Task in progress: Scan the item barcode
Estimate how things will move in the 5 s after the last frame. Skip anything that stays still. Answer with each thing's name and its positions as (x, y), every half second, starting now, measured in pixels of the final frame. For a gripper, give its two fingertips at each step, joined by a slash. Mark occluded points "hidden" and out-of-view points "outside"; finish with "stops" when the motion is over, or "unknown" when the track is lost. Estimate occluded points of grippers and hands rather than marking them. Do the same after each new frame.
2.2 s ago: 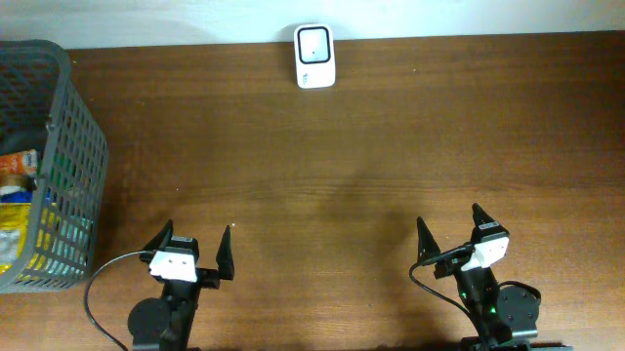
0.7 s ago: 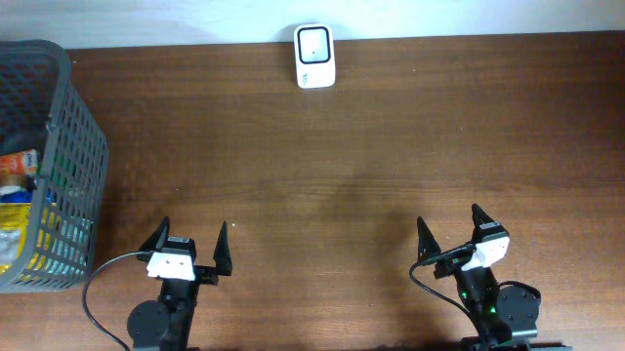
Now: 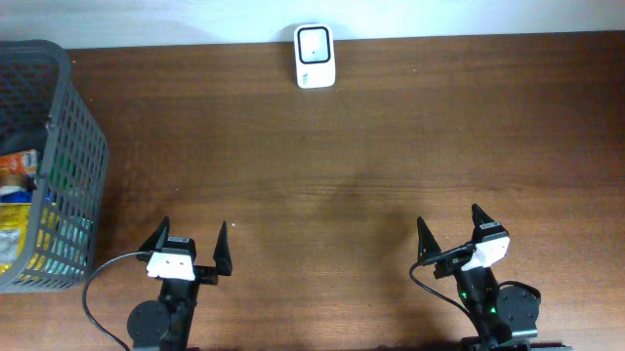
robot's left gripper: (169, 220)/(223, 226) (170, 221)/(224, 226) (155, 184)/(214, 190) (141, 95)/(204, 99) outside/(16, 23) outside outside/(35, 137) (19, 175)/(60, 142) (41, 182)/(65, 163) (16, 160)/(42, 139) outside/(2, 58)

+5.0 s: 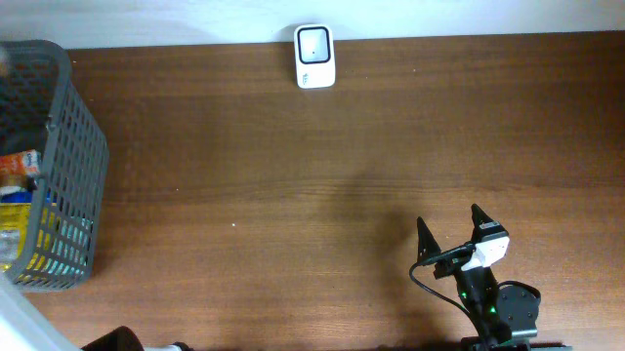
robot's left gripper: outside/(2, 58) (189, 120)/(224, 115) (256, 168)/(285, 169) (262, 177)/(289, 178) (252, 177)/(296, 178) (167, 106)/(223, 94) outside outside outside outside/(16, 224) outside/(3, 230)

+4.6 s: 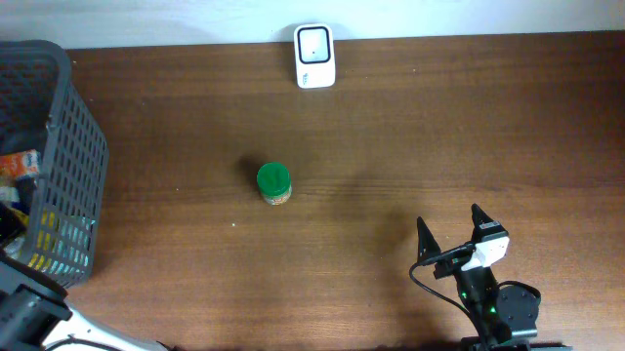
yellow and blue snack bag: (21, 236) (21, 236) (83, 188) (144, 140) (224, 114) (326, 164) (343, 178) stops
robot's left gripper: outside/(10, 232) outside/(3, 223) outside outside (238, 104)/(238, 104) (338, 151)/(338, 151) (335, 165)/(361, 159) (224, 70)/(269, 67) outside outside/(6, 209) (1, 240)/(33, 202)

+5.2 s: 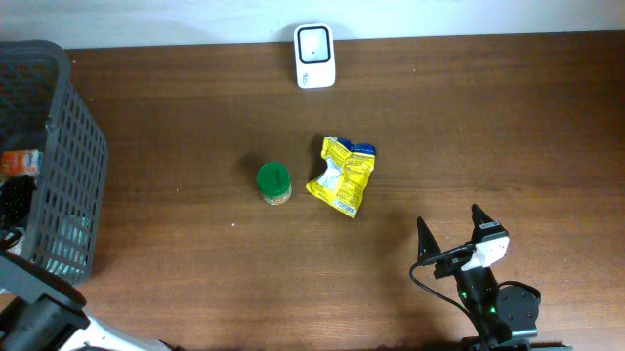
light teal packet: (67, 246) (67, 246) (65, 246) hidden (117, 159) (222, 215) (236, 216) stops
robot's left gripper: (14, 229)/(46, 196) (52, 233)/(74, 212) (59, 221)/(59, 220) outside (138, 121)/(138, 121) (228, 187)/(228, 187) (209, 190)/(243, 161) (6, 75)/(71, 42) outside outside outside/(19, 201)

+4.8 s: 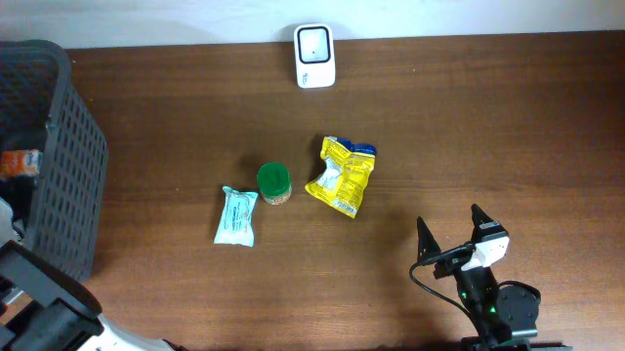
white tube with gold cap: hidden hidden (4, 224) (2, 224) hidden hidden (188, 90) (297, 130) (382, 166) (394, 179) (390, 179)
robot's left gripper: outside/(13, 202) outside/(28, 210) outside/(10, 218) outside (5, 194)/(6, 194) outside (152, 94)/(153, 94) (347, 140)/(347, 140) (385, 170)/(386, 170) (377, 173)/(403, 176) (349, 132)/(381, 137)

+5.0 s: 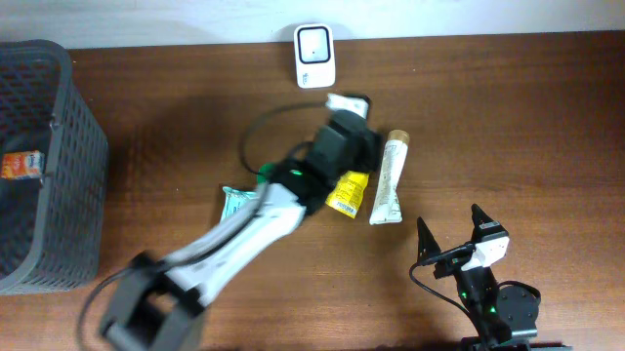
small orange pack: (22, 165) (22, 165) (22, 165) (22, 165) hidden hidden hidden hidden hidden hidden (265, 135)
robot's left gripper: (349, 132)/(381, 137) (141, 60)/(182, 52) outside outside/(8, 128) outside/(29, 154) (6, 174)/(32, 162) (13, 170)/(26, 164) (9, 160)/(9, 160) outside (116, 94)/(116, 94) (278, 167)/(278, 167)

